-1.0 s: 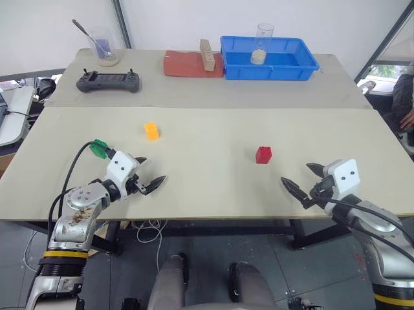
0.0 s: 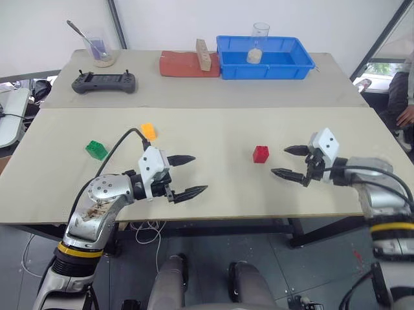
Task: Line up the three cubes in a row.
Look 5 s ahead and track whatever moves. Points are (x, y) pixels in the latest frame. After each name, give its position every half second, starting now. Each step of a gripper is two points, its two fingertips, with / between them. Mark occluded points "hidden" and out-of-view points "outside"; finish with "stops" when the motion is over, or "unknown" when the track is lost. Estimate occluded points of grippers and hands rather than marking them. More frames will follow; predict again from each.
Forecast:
red cube: (261, 154) (259, 154) (259, 154) (247, 161) (223, 177) (218, 180) stops
left gripper: (196, 158)/(208, 186) (193, 161)/(206, 189) (190, 160)/(204, 188) (185, 166)/(200, 194) (173, 183)/(189, 210) (152, 173)/(174, 192) (120, 156)/(149, 163) (107, 154)/(136, 155) (94, 152)/(123, 147) (91, 150)/(114, 144) (94, 149)/(108, 144)
right gripper: (283, 150)/(270, 170) (269, 147)/(261, 167) (262, 148)/(255, 163) (251, 156)/(248, 167) (227, 169)/(225, 182) (226, 163)/(225, 186) (233, 148)/(228, 176) (230, 142)/(222, 171) (226, 136)/(215, 166) (223, 127)/(211, 158) (219, 113)/(207, 147)

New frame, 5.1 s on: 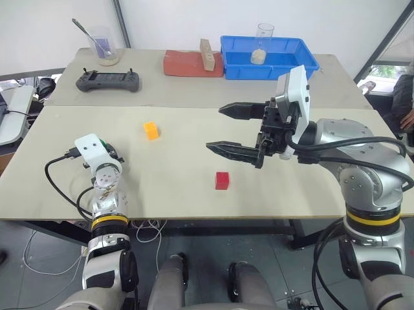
green cube: (100, 147) (166, 151) (178, 172) (182, 175) stops
yellow cube: (150, 130) (150, 130) (150, 130) (150, 130) (150, 130) (150, 130) (150, 130) (150, 130) (150, 128) (147, 131) (147, 149)
left gripper: (94, 149)/(107, 143) (161, 149)/(174, 158) (175, 169)/(187, 178) (177, 172)/(192, 179) (175, 172)/(193, 182) (166, 167)/(191, 177) (147, 151)/(176, 155) (134, 138)/(163, 137) (140, 133)/(159, 132) (141, 133)/(154, 133) (142, 149)/(152, 154)
right gripper: (218, 110)/(206, 145) (238, 129)/(226, 160) (240, 134)/(228, 166) (239, 133)/(227, 165) (241, 135)/(228, 167) (239, 133)/(227, 164) (233, 125)/(219, 156) (230, 119)/(215, 150) (230, 119)/(215, 150) (230, 120)/(215, 151) (231, 126)/(218, 158)

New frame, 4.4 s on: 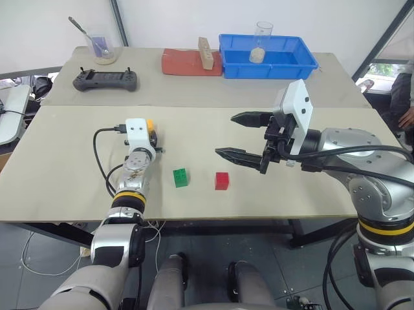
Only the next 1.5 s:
yellow cube: (148, 127) (147, 145) (147, 164) (147, 179)
left gripper: (140, 130)/(154, 129) (142, 146)/(152, 149) (143, 161)/(150, 170) (144, 174)/(148, 187)
right gripper: (230, 119)/(215, 150) (231, 125)/(218, 156) (232, 131)/(221, 163) (232, 136)/(223, 168)

